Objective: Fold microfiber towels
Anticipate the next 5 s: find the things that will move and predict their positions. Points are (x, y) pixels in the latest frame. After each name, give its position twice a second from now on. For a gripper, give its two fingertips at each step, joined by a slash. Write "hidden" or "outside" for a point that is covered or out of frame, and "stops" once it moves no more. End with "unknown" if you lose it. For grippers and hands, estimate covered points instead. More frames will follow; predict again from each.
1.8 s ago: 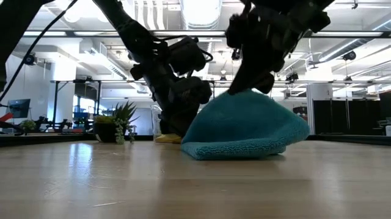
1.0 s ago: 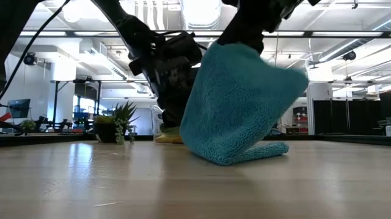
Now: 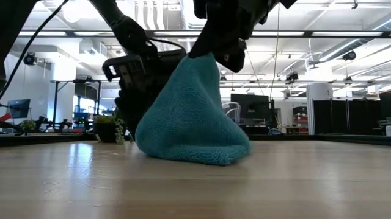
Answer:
teal microfiber towel: (193, 123) (193, 132) (193, 140) (193, 144) (193, 144) (192, 144) (190, 144) (188, 144) (190, 143) (190, 143) (186, 144)
robot's left gripper: (138, 139)/(138, 139) (138, 146)/(138, 146) (131, 150)/(131, 150) (123, 150)/(123, 150) (138, 141)/(138, 141) (150, 124)/(150, 124) (162, 134)/(162, 134) (139, 117)/(139, 117) (183, 120)/(183, 120) (156, 146)/(156, 146) (141, 147)/(141, 147)
robot's right gripper: (192, 59)/(192, 59) (190, 88)/(190, 88) (178, 120)/(178, 120) (188, 128)/(189, 129) (192, 104)/(197, 110) (201, 105)/(202, 104) (190, 132)/(192, 133) (195, 146)/(195, 146) (199, 129)/(199, 129) (195, 120)/(195, 120) (193, 121)/(197, 124)

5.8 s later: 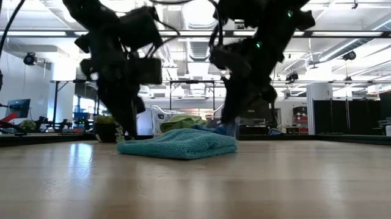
teal microfiber towel: (179, 145) (178, 146) (178, 147) (176, 144) (175, 144) (176, 144) (179, 144) (192, 148) (204, 140) (216, 133) (224, 126)
robot's left gripper: (131, 138)/(131, 138) (180, 118)/(180, 118) (188, 149)/(188, 149) (188, 121)/(188, 121) (159, 98)/(159, 98) (133, 107)/(133, 107) (146, 90)/(146, 90) (178, 131)/(178, 131) (159, 131)/(159, 131) (166, 67)/(166, 67) (165, 71)/(165, 71)
robot's right gripper: (225, 126)/(225, 126) (194, 107)/(194, 107) (187, 138)/(187, 138) (189, 112)/(189, 112) (186, 107)/(187, 109) (187, 146)/(187, 141) (192, 154)/(192, 153) (220, 157)/(220, 157) (228, 86)/(228, 86) (211, 82)/(211, 82) (263, 107)/(263, 107)

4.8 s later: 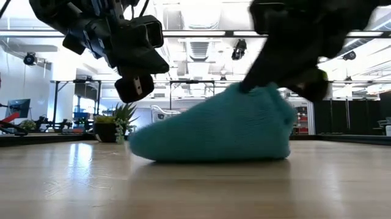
teal microfiber towel: (223, 128) (226, 122) (228, 116) (217, 89) (211, 76) (204, 94) (201, 107) (203, 112) (206, 117) stops
robot's left gripper: (165, 71)/(165, 71) (178, 67)/(178, 67) (217, 147)/(217, 147) (186, 38)/(186, 38) (158, 29)/(158, 29) (167, 38)/(167, 38) (169, 38)/(169, 38) (168, 44)/(168, 44) (171, 48)/(171, 48) (183, 49)/(183, 49) (182, 44)/(182, 44)
robot's right gripper: (239, 93)/(239, 93) (262, 105)/(262, 105) (263, 96)/(263, 96) (224, 32)/(224, 32) (215, 45)/(215, 45) (199, 56)/(199, 56) (216, 98)/(216, 98) (230, 110)/(230, 110) (216, 84)/(221, 86) (206, 99)/(206, 99) (200, 116)/(201, 117)

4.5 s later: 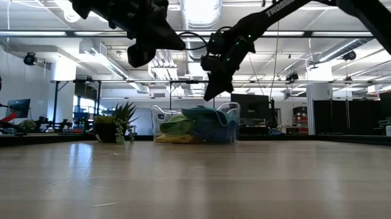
teal microfiber towel: (206, 119) (206, 119) (206, 119) (206, 119) (206, 119) (206, 121) (205, 122) (205, 122) (215, 122) (224, 122) (233, 122)
clear plastic bin: (195, 125) (195, 125) (195, 125) (195, 125) (195, 125) (195, 125) (195, 125) (195, 125) (204, 125) (214, 124) (223, 124)
green microfiber towel: (180, 126) (180, 126) (180, 126) (180, 126) (180, 126) (179, 126) (178, 127) (178, 127) (186, 127) (195, 126) (205, 126)
yellow microfiber towel: (175, 138) (175, 138) (175, 138) (175, 138) (175, 138) (175, 138) (175, 138) (175, 138) (183, 139) (192, 139) (201, 139)
blue microfiber towel: (216, 133) (216, 133) (216, 133) (216, 133) (216, 133) (216, 133) (216, 133) (216, 133) (224, 133) (234, 133) (244, 133)
robot's left gripper: (183, 49)/(183, 49) (182, 44)/(182, 44) (181, 45)/(181, 45) (181, 45)/(181, 45) (181, 45)/(181, 45) (181, 45)/(181, 45) (181, 45)/(181, 45) (180, 47)/(180, 47) (172, 58)/(172, 58) (159, 49)/(159, 49) (161, 54)/(161, 54)
robot's right gripper: (206, 99)/(206, 99) (200, 116)/(201, 117) (202, 107)/(202, 107) (203, 116)/(204, 117) (202, 120)/(202, 120) (196, 113)/(196, 113) (199, 104)/(200, 105) (204, 121)/(204, 121) (229, 112)/(229, 112) (247, 120)/(247, 120) (239, 107)/(239, 107)

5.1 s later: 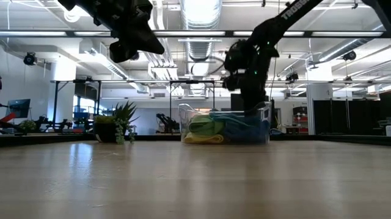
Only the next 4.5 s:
robot's left gripper: (163, 53)/(163, 53) (161, 47)/(161, 47) (165, 3)/(165, 3) outside (94, 6)/(94, 6) (105, 30)/(105, 30) (107, 40)/(107, 40) (101, 64)/(101, 64) stops
robot's right gripper: (243, 118)/(244, 118) (249, 80)/(249, 81) outside outside (312, 2)/(312, 2) outside (303, 28)/(303, 28) (304, 63)/(304, 63) (304, 67)/(304, 67) (304, 67)/(304, 67)

